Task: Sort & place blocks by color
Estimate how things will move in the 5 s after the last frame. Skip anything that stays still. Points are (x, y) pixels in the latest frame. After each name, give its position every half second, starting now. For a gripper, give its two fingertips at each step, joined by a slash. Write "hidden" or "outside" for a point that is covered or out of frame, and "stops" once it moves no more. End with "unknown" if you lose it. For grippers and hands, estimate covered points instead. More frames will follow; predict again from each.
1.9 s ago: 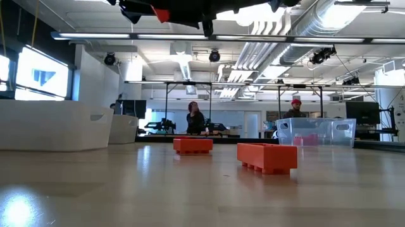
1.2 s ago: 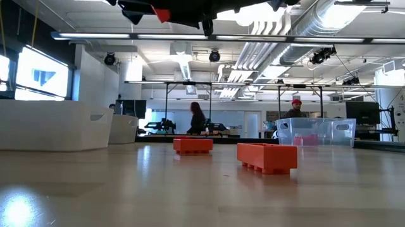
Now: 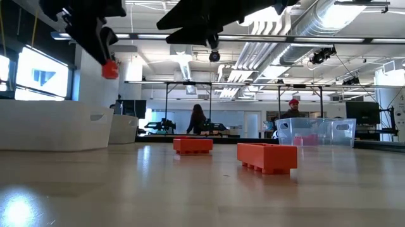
small orange block: (110, 69) (75, 83) (72, 83) (76, 93) hidden hidden hidden hidden hidden hidden hidden
robot's left gripper: (111, 67)/(107, 65) (76, 78)/(72, 77) (72, 79)/(70, 78) (77, 87)/(76, 87) (59, 104)/(57, 104) (54, 109)/(52, 110) (53, 109)/(51, 110) (86, 85)/(85, 84) (110, 67)/(113, 66) (111, 66)/(113, 66) (113, 65)/(116, 65)
robot's right gripper: (158, 28)/(166, 40) (174, 63)/(184, 72) (186, 75)/(196, 82) (182, 55)/(191, 63) (185, 70)/(196, 76) (191, 102)/(203, 106) (194, 108)/(207, 114) (197, 112)/(211, 119) (198, 133)/(213, 140) stops

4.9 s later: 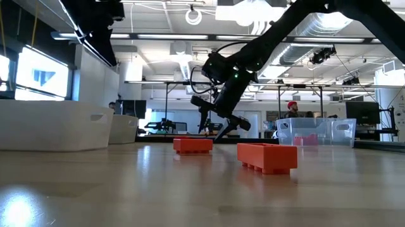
blue block: hidden hidden (208, 143) (217, 142) (221, 139) (212, 117) (195, 80) (175, 38) (162, 11) hidden hidden
robot's left gripper: (113, 65)/(115, 65) (113, 65)/(116, 65) (113, 65)/(116, 65) (113, 65)/(116, 65) (113, 65)/(116, 65) (113, 66)/(115, 66) (114, 66)/(113, 62) (135, 49)/(129, 41) (146, 32)/(139, 20) (156, 11)/outside outside
robot's right gripper: (199, 134)/(214, 141) (199, 137)/(213, 144) (202, 147)/(215, 152) (217, 146)/(226, 146) (219, 144)/(226, 143) (199, 121)/(205, 122) (184, 80)/(189, 83) (159, 30)/(163, 38) outside outside outside

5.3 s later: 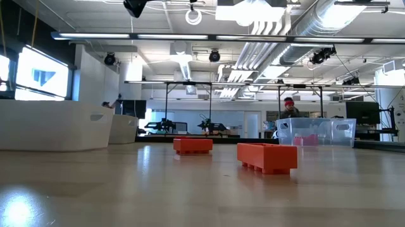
blue block: hidden (132, 10) (132, 29) (128, 57) (122, 83) (118, 101) (117, 106) (116, 106) hidden hidden hidden
robot's left gripper: outside outside (145, 44)/(144, 40) (126, 69)/(130, 69) (119, 92)/(123, 93) (112, 110)/(118, 111) (111, 113)/(117, 114) (107, 112)/(113, 114) (107, 113)/(113, 115) (108, 114)/(115, 116) (109, 110)/(116, 111)
robot's right gripper: outside outside outside/(153, 1) (159, 3)/(165, 23) (174, 4)/(184, 29) (207, 29)/(225, 48) (223, 69)/(247, 84) (238, 107)/(266, 117) (244, 121)/(274, 128) (258, 155)/(291, 156) (274, 171)/(288, 169)

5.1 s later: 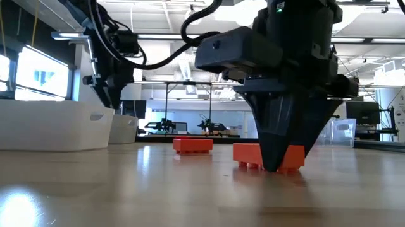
long orange block: (269, 157) (209, 108) (170, 78) (164, 74) (157, 68) (152, 61) (146, 55) (142, 52) (135, 67) (105, 71) (70, 86)
robot's left gripper: (109, 107)/(116, 108) (122, 90)/(129, 84) (127, 84)/(134, 75) (133, 77)/(139, 65) (142, 61)/(147, 45) (144, 61)/(149, 45) (143, 63)/(148, 47) (145, 59)/(147, 47) (143, 66)/(144, 61) (104, 69)/(105, 65) (61, 90)/(61, 89)
robot's right gripper: (273, 168)/(286, 167) (211, 121)/(221, 122) (174, 84)/(179, 84) (173, 86)/(176, 83) (164, 78)/(166, 74) (162, 75)/(165, 71) (158, 68)/(161, 63) (153, 64)/(157, 60) (151, 66)/(157, 59) (150, 69)/(159, 63) (152, 76)/(161, 72)

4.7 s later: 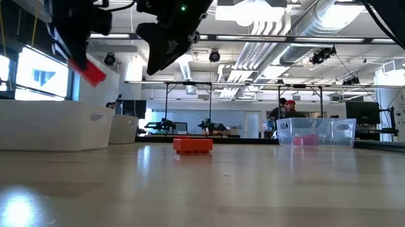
long orange block: (87, 71) (58, 96) hidden hidden hidden hidden hidden hidden hidden hidden hidden
robot's left gripper: (85, 72)/(86, 69) (56, 95)/(56, 93) (56, 95)/(56, 91) (44, 77)/(43, 66) outside outside outside outside outside outside outside
robot's right gripper: (150, 73)/(159, 68) (152, 77)/(161, 73) (154, 79)/(163, 76) (161, 83)/(170, 80) (162, 84)/(171, 80) (163, 84)/(172, 81) (165, 86)/(174, 82) (165, 86)/(174, 82) (168, 88)/(177, 85) (166, 91)/(174, 91) (163, 85)/(166, 87)

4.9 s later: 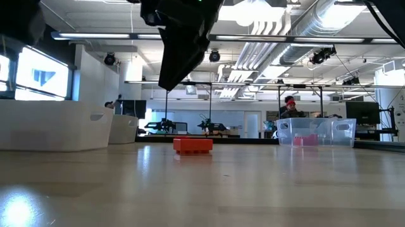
red block: hidden (22, 50) (30, 42) (78, 24) (105, 30) (139, 55) (172, 80) (208, 84) (245, 82) (282, 80) (300, 99)
robot's left gripper: outside outside (17, 62)/outside (79, 45)/(66, 29) (101, 44)/(91, 29) (119, 59)/(107, 37) (122, 79)/(114, 62) (133, 84)/(128, 71) (134, 85)/(129, 73) (136, 89)/(132, 80) (137, 88)/(133, 81)
robot's right gripper: (163, 86)/(168, 89) (142, 66)/(138, 65) (100, 23)/(94, 17) (94, 16)/(88, 8) (104, 23)/(102, 20) (121, 41)/(118, 37) (164, 75)/(162, 73) (221, 95)/(219, 92) (252, 89)/(251, 86) (279, 83)/(280, 80) (294, 98)/(298, 96)

